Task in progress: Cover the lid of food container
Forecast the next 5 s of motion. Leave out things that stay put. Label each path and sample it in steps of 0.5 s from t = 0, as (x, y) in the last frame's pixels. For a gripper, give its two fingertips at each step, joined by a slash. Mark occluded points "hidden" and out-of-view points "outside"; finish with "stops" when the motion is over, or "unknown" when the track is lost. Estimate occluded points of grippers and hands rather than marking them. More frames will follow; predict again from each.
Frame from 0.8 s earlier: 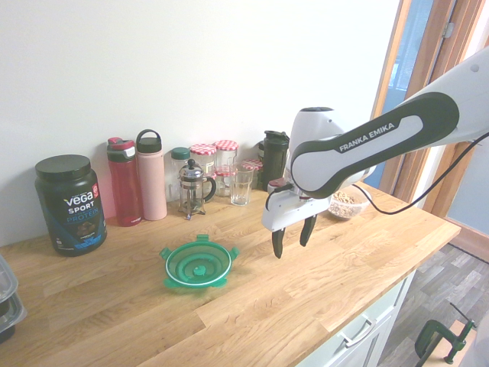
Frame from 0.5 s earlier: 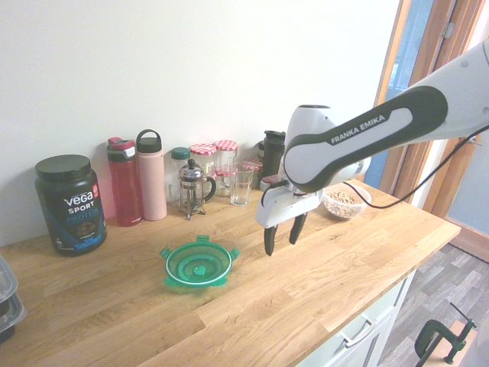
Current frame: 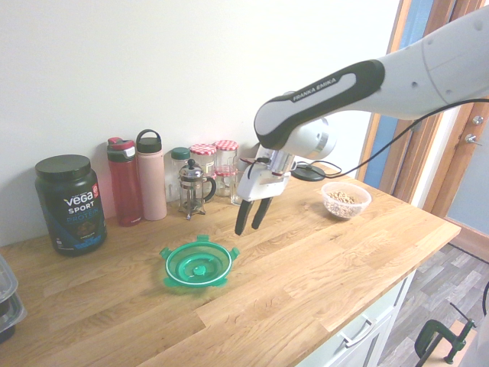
green plastic lid: (199, 265) (199, 265) (199, 265) (199, 265) (199, 265) (198, 265) (197, 266) (193, 269) (202, 257) (249, 211) (289, 174)
robot gripper: (238, 234)/(254, 229) (210, 238)/(224, 241) (202, 246)/(217, 246) (205, 248)/(221, 248) (204, 251)/(222, 250) (206, 255)/(221, 254) (209, 260)/(219, 258) (210, 263)/(215, 261) (218, 247)/(223, 245) (261, 197)/(265, 195) (297, 158)/(301, 155)

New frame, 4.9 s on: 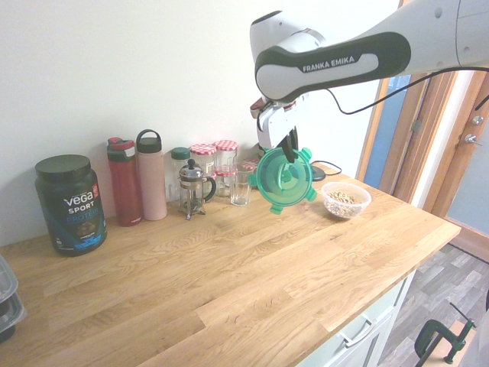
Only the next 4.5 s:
green plastic lid: (283, 177) (327, 152) (348, 153) (365, 155) (358, 171) (352, 174) (350, 175) (346, 181) (344, 190) (342, 193)
robot gripper: (292, 161)/(296, 158) (331, 138)/(333, 135) (346, 141)/(348, 138) (359, 148)/(360, 144) (351, 164)/(352, 161) (344, 169)/(345, 165) (342, 170)/(343, 166) (337, 179)/(339, 174) (334, 194)/(341, 176) (331, 204)/(344, 180)

